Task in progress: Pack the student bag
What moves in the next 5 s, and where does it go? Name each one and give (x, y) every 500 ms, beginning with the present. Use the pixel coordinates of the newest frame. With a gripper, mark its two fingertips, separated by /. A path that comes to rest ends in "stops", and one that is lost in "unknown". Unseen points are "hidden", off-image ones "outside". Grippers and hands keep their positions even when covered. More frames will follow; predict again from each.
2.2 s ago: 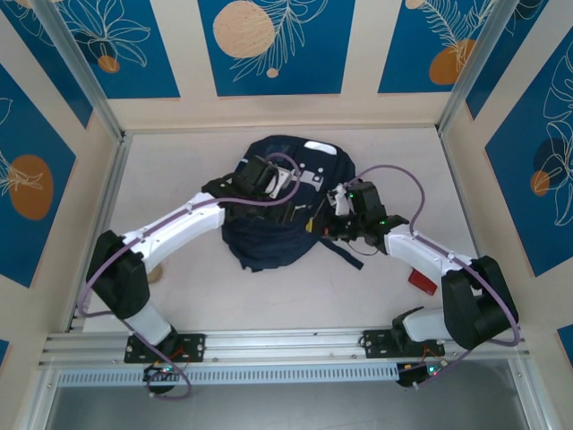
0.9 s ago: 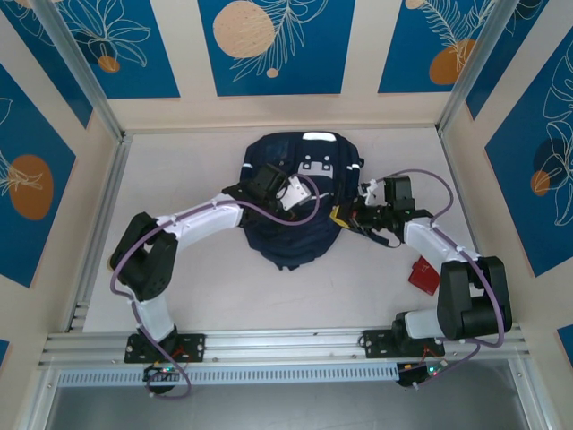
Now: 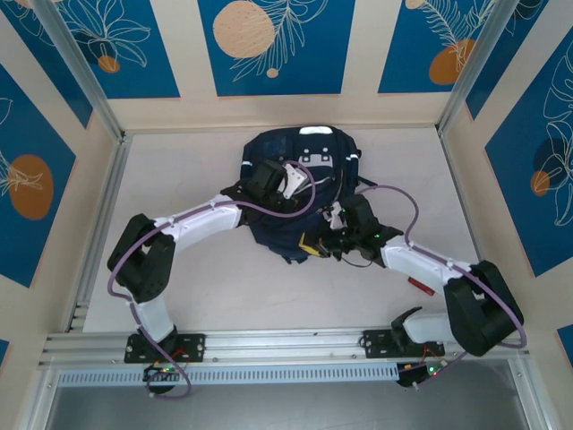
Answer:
navy blue backpack: (300, 191) (298, 194) (296, 195) (295, 196) stops
left gripper: (295, 207)/(291, 211) (291, 209)/(287, 213) (290, 209)/(286, 214) (289, 210)/(286, 214) (285, 213)/(282, 218) (285, 216)/(281, 221) (293, 221)/(291, 224) (296, 221)/(294, 224) (291, 222)/(290, 226) (283, 227)/(281, 230) (275, 231)/(273, 234)
right gripper: (301, 242)/(306, 249) (335, 206)/(347, 224) (326, 198)/(339, 215) (318, 190)/(330, 206) (309, 189)/(324, 207) (302, 188)/(317, 207) (299, 186)/(312, 203) (297, 186)/(309, 202) (300, 187)/(311, 203) (304, 190)/(315, 206) (309, 193)/(319, 209)

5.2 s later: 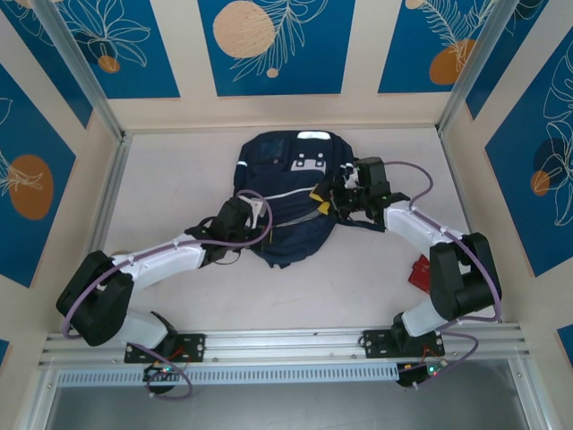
navy blue backpack: (292, 196) (295, 197) (298, 198) (302, 200) (305, 202) (307, 203) (307, 202) (293, 191) (285, 185) stops
tan oblong case: (136, 267) (136, 267) (136, 267) (136, 267) (136, 267) (136, 267) (136, 267) (136, 267) (136, 267) (144, 262) (154, 255)
left gripper: (271, 233)/(269, 236) (275, 233)/(273, 236) (279, 234)/(277, 236) (272, 227)/(270, 230) (263, 218)/(261, 221) (257, 209)/(256, 211) (256, 197)/(255, 200) (208, 205)/(204, 217) (174, 235)/(161, 252) (173, 242)/(158, 259) (179, 241)/(164, 260)
right gripper: (311, 194)/(321, 210) (311, 200)/(319, 213) (311, 206)/(318, 217) (316, 205)/(323, 216) (322, 203)/(329, 214) (325, 202)/(332, 212) (322, 202)/(329, 212) (306, 197)/(312, 207) (300, 193)/(306, 202) stops

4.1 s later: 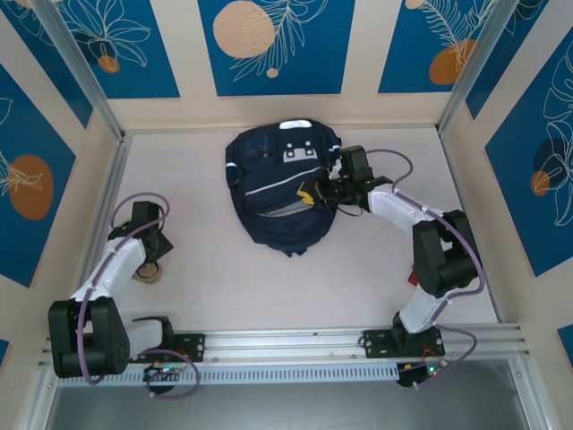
navy blue backpack: (284, 185) (284, 185) (284, 185) (284, 185) (284, 185) (284, 185) (284, 185) (285, 186) (290, 188) (295, 190) (296, 190)
tan oblong case: (136, 267) (146, 260) (156, 254) (185, 246) (241, 235) (274, 219) (288, 203) (292, 207) (299, 210) (304, 213) (305, 214)
left gripper: (168, 242)/(154, 259) (174, 242)/(159, 259) (180, 241)/(165, 260) (204, 242)/(188, 256) (254, 243)/(237, 247) (286, 229)/(268, 231) (302, 210)/(283, 214) (304, 209)/(285, 214) (293, 219)/(281, 226) (290, 208)/(283, 216) (289, 202)/(284, 207)
right gripper: (299, 193)/(305, 202) (299, 193)/(305, 202) (299, 193)/(305, 202) (297, 187)/(304, 196) (293, 174)/(300, 183) (293, 169)/(300, 179) (296, 172)/(303, 182) (303, 182)/(309, 192) (310, 185)/(317, 194) (315, 188)/(322, 197) (317, 188)/(323, 198)

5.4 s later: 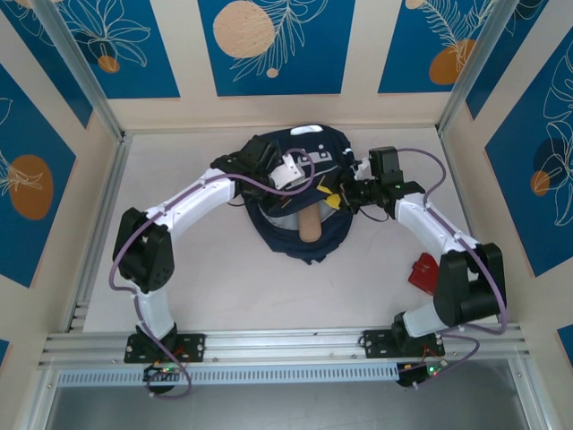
navy blue backpack: (298, 192) (300, 192) (301, 193) (302, 193) (302, 193) (305, 193) (309, 192) stops
tan oblong case: (308, 216) (312, 216) (313, 209) (307, 194) hidden hidden hidden hidden hidden hidden hidden
left gripper: (288, 202)/(284, 206) (291, 185)/(287, 189) (294, 181)/(290, 185) (297, 184)/(293, 188) (298, 185)/(295, 189) (314, 192)/(310, 196) (309, 194)/(302, 199) (288, 197)/(281, 203) (280, 205)/(275, 210) (275, 210)/(271, 215) (272, 210)/(269, 214)
right gripper: (319, 187)/(328, 202) (317, 218)/(331, 234) (313, 225)/(327, 240) (309, 209)/(321, 222) (313, 203)/(325, 218) (337, 215)/(349, 232) (337, 211)/(357, 231) (322, 203)/(347, 224) (316, 202)/(340, 224) (313, 202)/(335, 223) (311, 204)/(333, 225)

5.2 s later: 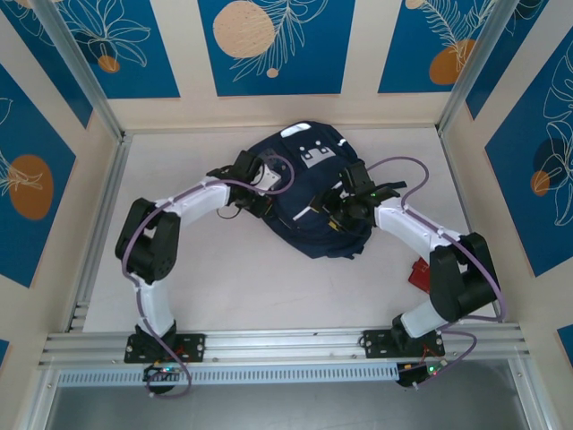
navy blue backpack: (310, 191) (298, 189) (292, 186) (288, 184) (286, 183) (286, 183) (286, 183) (286, 183) (282, 185) stops
left gripper: (270, 209)/(268, 212) (265, 215)/(263, 219) (272, 220)/(269, 223) (284, 224)/(279, 227) (268, 214)/(261, 220) (245, 207)/(241, 216) (244, 207)/(240, 215) (244, 206)/(241, 215) (251, 208)/(242, 222) (256, 210)/(244, 227) (254, 212)/(245, 225)
right gripper: (311, 206)/(332, 226) (310, 207)/(322, 219) (309, 206)/(322, 219) (308, 206)/(326, 222) (292, 221)/(307, 231) (272, 237)/(282, 241) (270, 238)/(276, 240) (270, 240)/(275, 241) (265, 235)/(270, 238) (265, 233)/(269, 236) (275, 235)/(279, 237)

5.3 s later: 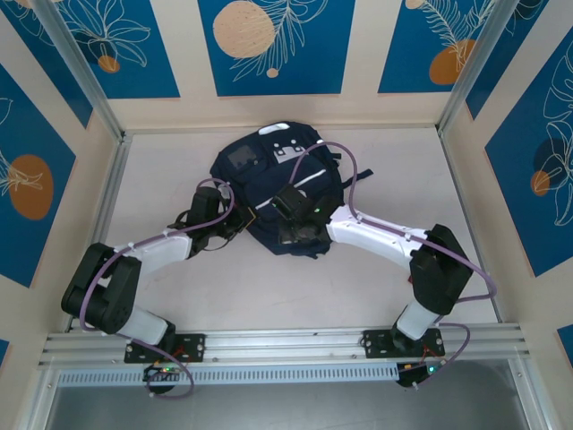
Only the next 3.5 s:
navy blue backpack: (279, 187) (275, 190) (267, 192) (266, 193) (266, 193) (262, 195) (251, 196) (243, 196)
left gripper: (253, 213)/(245, 224) (243, 209)/(231, 224) (234, 210)/(223, 233) (235, 208)/(225, 231) (234, 215)/(228, 229) (227, 217)/(222, 228) (217, 218)/(211, 228) (215, 216)/(206, 233)
right gripper: (281, 236)/(286, 238) (279, 227)/(284, 231) (248, 222)/(257, 228) (244, 223)/(254, 228) (246, 230)/(254, 234) (275, 230)/(281, 234) (264, 227)/(271, 231) (240, 225)/(250, 230)

